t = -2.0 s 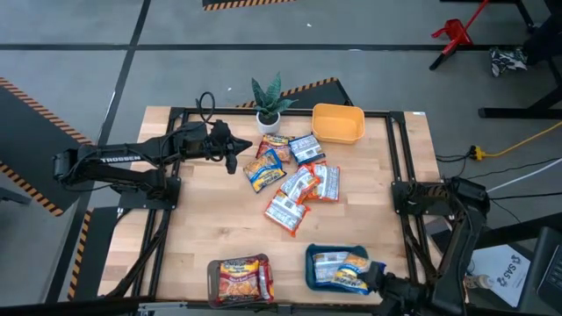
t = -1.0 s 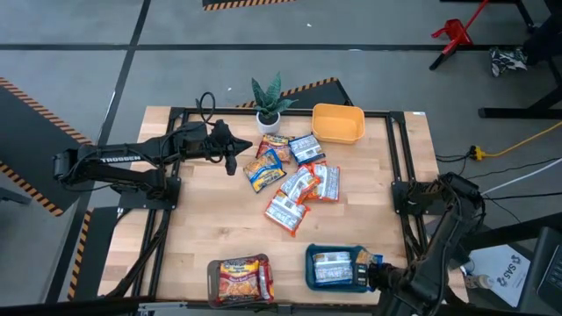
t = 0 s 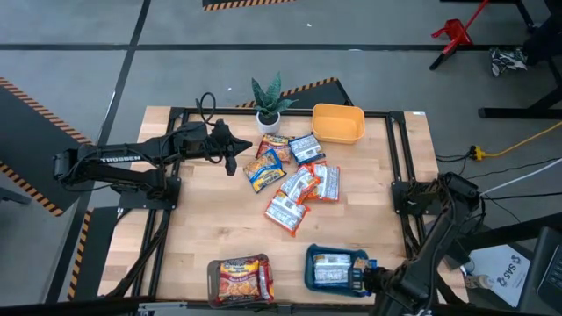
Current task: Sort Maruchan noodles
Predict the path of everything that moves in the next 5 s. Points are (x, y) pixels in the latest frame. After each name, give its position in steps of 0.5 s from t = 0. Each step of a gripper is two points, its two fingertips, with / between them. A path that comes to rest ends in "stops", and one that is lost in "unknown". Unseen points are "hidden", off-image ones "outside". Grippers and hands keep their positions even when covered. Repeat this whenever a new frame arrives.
robot's left gripper: (252, 144)/(252, 144) (252, 144)/(252, 144) (252, 144)/(252, 144) (252, 144)/(252, 144) (255, 151)/(255, 151) (275, 170)/(275, 170) (286, 182)/(286, 182) stops
robot's right gripper: (369, 279)/(367, 279) (373, 282)/(370, 281) (372, 277)/(362, 274) (377, 274)/(366, 268) (346, 240)/(343, 228) (316, 196)/(316, 184) (311, 194)/(312, 184) (306, 199)/(303, 189) (305, 199)/(297, 183) (305, 200)/(295, 185) (306, 192)/(297, 178)

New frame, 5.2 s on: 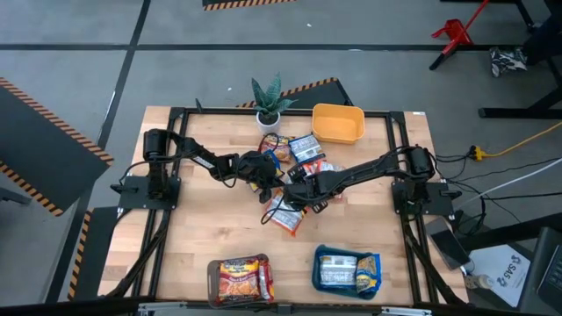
orange noodle packet: (299, 183) (299, 183) (305, 171) (316, 144) (321, 126) (326, 109) (330, 102) (333, 103) (340, 109) (358, 113) (358, 118)
robot's left gripper: (284, 186)/(284, 186) (283, 190)/(283, 190) (276, 182)/(276, 182) (271, 175)/(271, 175) (270, 176)/(270, 176) (269, 177)/(269, 177) (269, 182)/(269, 182) stops
robot's right gripper: (305, 191)/(297, 179) (301, 187)/(298, 181) (303, 185)/(300, 179) (332, 130)/(334, 123) (335, 113)/(338, 108) (324, 105)/(329, 104) (320, 102)/(325, 103) (330, 103)/(335, 105) (336, 112)/(342, 112) (354, 116)/(360, 116) (353, 117)/(359, 118)

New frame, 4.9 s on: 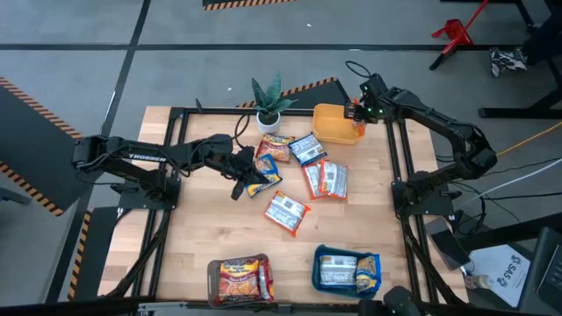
orange noodle packet: (358, 117) (356, 121) (347, 125) (341, 128) stops
robot's right gripper: (354, 117)/(360, 118) (350, 122)/(356, 123) (350, 121)/(360, 122) (339, 113)/(347, 113) (340, 131)/(348, 126) (334, 141)/(342, 132) (333, 141)/(342, 132) (337, 139)/(345, 129) (342, 137)/(342, 137) (337, 129)/(337, 128) (342, 141)/(342, 141)

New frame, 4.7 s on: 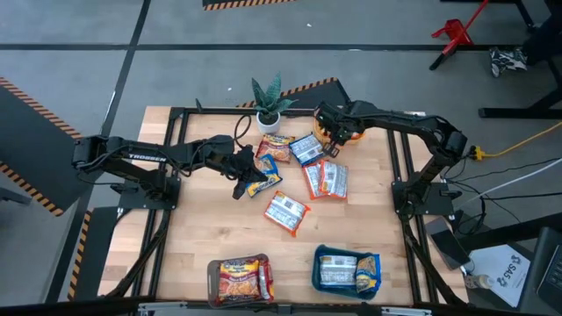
robot's left gripper: (268, 180)/(268, 180) (268, 180)/(268, 180) (268, 180)/(268, 180) (267, 179)/(267, 179) (267, 179)/(267, 179) (266, 181)/(266, 181) (269, 182)/(269, 182) (286, 183)/(286, 184) (303, 190)/(302, 194) (296, 199)/(294, 202) (294, 200)/(293, 203)
robot's right gripper: (337, 138)/(337, 138) (342, 136)/(342, 136) (341, 140)/(341, 140) (351, 131)/(351, 131) (341, 131)/(341, 131) (336, 130)/(336, 130) (345, 160)/(345, 160) (336, 193)/(348, 186) (328, 193)/(335, 180) (333, 196)/(340, 182) (333, 191)/(339, 182)

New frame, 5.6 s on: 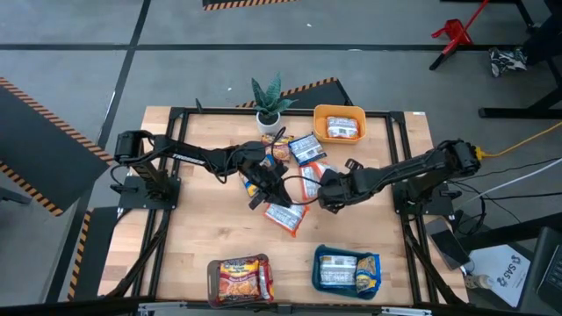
orange noodle packet: (327, 181) (333, 143) (342, 113) (344, 113) (344, 113) (343, 115) (342, 117) (342, 118) (342, 119) (342, 120) (345, 122)
robot's left gripper: (292, 204)/(290, 207) (285, 204)/(282, 206) (282, 202)/(279, 204) (284, 192)/(281, 195) stops
robot's right gripper: (334, 183)/(335, 182) (347, 150)/(348, 150) (343, 122)/(343, 122) (340, 119)/(341, 119) (344, 120)/(346, 120) (347, 118)/(352, 119) (349, 122)/(350, 122) (342, 120)/(342, 120) (344, 119)/(344, 119) (349, 121)/(353, 121) (360, 104)/(364, 104)

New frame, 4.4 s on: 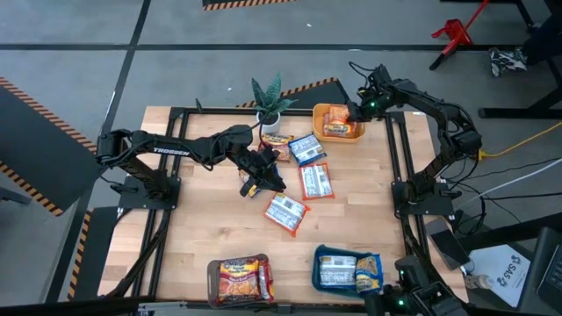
robot's right gripper: (346, 121)/(349, 122) (361, 105)/(366, 105) (347, 115)/(351, 114) (345, 111)/(350, 111) (337, 111)/(342, 110) (334, 114)/(338, 113) (332, 106)/(337, 105) (339, 120)/(344, 118) (339, 122)/(344, 121) (339, 115)/(344, 114) (336, 140)/(341, 138)

